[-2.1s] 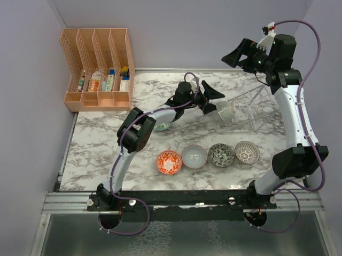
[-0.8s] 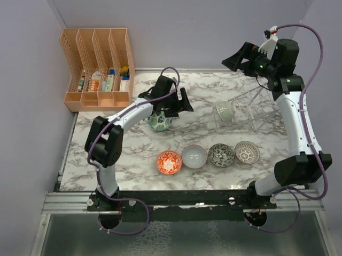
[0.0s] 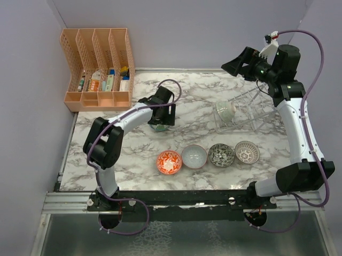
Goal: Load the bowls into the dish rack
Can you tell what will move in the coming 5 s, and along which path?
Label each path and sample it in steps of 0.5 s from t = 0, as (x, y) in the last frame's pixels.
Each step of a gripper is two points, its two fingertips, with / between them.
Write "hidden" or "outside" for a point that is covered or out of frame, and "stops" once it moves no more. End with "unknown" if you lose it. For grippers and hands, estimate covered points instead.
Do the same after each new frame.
green leaf-patterned bowl: (160, 121) (154, 119) (142, 116) (136, 115) (136, 115) (136, 115) (136, 115) (136, 115) hidden (136, 115) (136, 115)
orange and white bowl: (169, 162) (169, 162) (169, 162) (169, 162) (169, 162) (169, 162) (169, 162) (165, 153) (196, 104) (215, 96) (230, 90)
robot's left gripper: (158, 124)/(172, 125) (156, 124)/(169, 127) (136, 113)/(150, 114) (142, 104)/(159, 107) (169, 147)/(183, 158) (176, 168)/(185, 178) (171, 172)/(176, 177) (174, 163)/(174, 163) (207, 100)/(208, 100) (218, 85)/(218, 84) (229, 82)/(229, 81)
robot's right gripper: (223, 66)/(237, 70) (223, 66)/(237, 70) (223, 66)/(237, 70) (224, 66)/(237, 69) (224, 66)/(237, 69) (223, 68)/(237, 72) (225, 67)/(239, 70) (227, 64)/(242, 67) (238, 33)/(253, 37) (237, 35)/(250, 41) (239, 36)/(252, 42)

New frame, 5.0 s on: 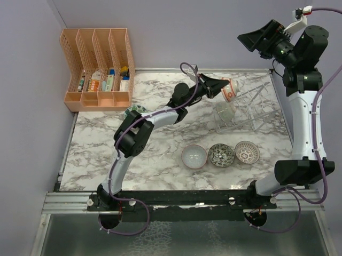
orange and white bowl: (230, 90) (235, 99) (235, 100) (235, 101) (234, 102) (235, 105) (235, 109) stops
robot's left gripper: (229, 82)/(229, 81) (233, 90)/(233, 90) (233, 92)/(233, 91) (233, 92)/(233, 92) (232, 94)/(232, 94) (234, 96)/(233, 96) (233, 102)/(233, 101) (232, 102)/(232, 96) (226, 105)/(229, 98) (221, 104)/(226, 97) (206, 107)/(217, 98)
robot's right gripper: (239, 36)/(252, 42) (238, 38)/(251, 44) (238, 40)/(251, 45) (237, 40)/(250, 46) (236, 41)/(249, 46) (236, 41)/(248, 46) (234, 43)/(247, 48) stops

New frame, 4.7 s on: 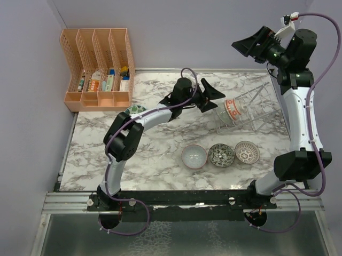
grey-blue bowl: (194, 156) (194, 156) (194, 156) hidden hidden hidden (223, 98) (233, 99) (242, 99) (245, 100) (245, 100)
robot's left gripper: (217, 105)/(224, 96) (197, 113)/(210, 108) (203, 157)/(215, 168) (194, 165)/(203, 178) (197, 166)/(198, 166) (206, 143)/(206, 144) (226, 99)/(226, 99) (233, 92)/(233, 91) (242, 84)/(241, 84) (242, 91)/(242, 91) (244, 92)/(244, 92)
robot's right gripper: (233, 44)/(245, 49) (234, 46)/(245, 51) (234, 47)/(245, 52) (234, 50)/(246, 55) (234, 50)/(246, 55) (238, 41)/(249, 46) (242, 26)/(251, 32) (243, 27)/(252, 32) (242, 29)/(251, 33) stops

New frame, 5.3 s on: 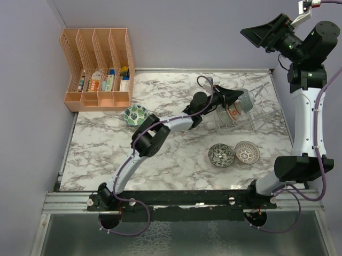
grey-blue bowl: (245, 101) (243, 100) (242, 102) (240, 105) stops
robot's left gripper: (242, 91)/(242, 91) (239, 91)/(239, 91) (240, 93)/(240, 93) (239, 96)/(239, 95) (237, 100)/(238, 97) (233, 101)/(235, 96) (224, 102)/(227, 97) (217, 104)/(226, 103) (221, 155)/(228, 170) (221, 160)/(225, 173) (222, 164)/(222, 165)

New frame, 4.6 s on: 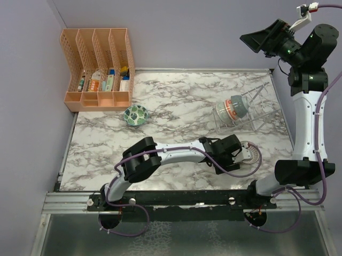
pink bowl with dark floral interior: hidden hidden (223, 114) (238, 104) (248, 96) (250, 93) (250, 97) (249, 99) (248, 101) stops
robot's left gripper: (221, 160)/(224, 172) (221, 164)/(222, 165) (227, 149)/(227, 149) (245, 93)/(245, 93) (248, 88)/(248, 88) (248, 81)/(248, 81) (248, 84)/(248, 84) (248, 88)/(248, 87) (246, 90)/(246, 90) (243, 93)/(243, 90) (236, 94)/(239, 87)
robot's right gripper: (242, 37)/(253, 40) (242, 36)/(254, 40) (246, 27)/(258, 31) (251, 14)/(260, 19) (252, 17)/(259, 21) (253, 18)/(261, 22) (253, 19)/(261, 23) (254, 19)/(261, 23) (254, 20)/(261, 24) stops

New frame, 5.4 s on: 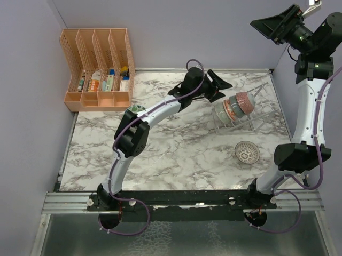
white lattice-patterned bowl: (247, 153) (247, 153) (247, 153) (247, 153) (247, 153) (237, 155) (217, 154) (194, 149) (188, 151) stops
robot's left gripper: (225, 94)/(231, 86) (222, 109)/(237, 112) (223, 149)/(235, 159) (224, 148)/(237, 154) (235, 146)/(244, 148) (235, 153)/(239, 154) (207, 150)/(208, 150) (177, 149)/(178, 149) (174, 146)/(184, 150) (194, 148)/(205, 160) (193, 158)/(198, 165)
robot's right gripper: (252, 22)/(259, 27) (253, 22)/(260, 26) (252, 29)/(260, 32) (252, 31)/(260, 34) (251, 34)/(259, 38) (251, 35)/(259, 38) (251, 34)/(259, 38) (250, 36)/(258, 40) stops

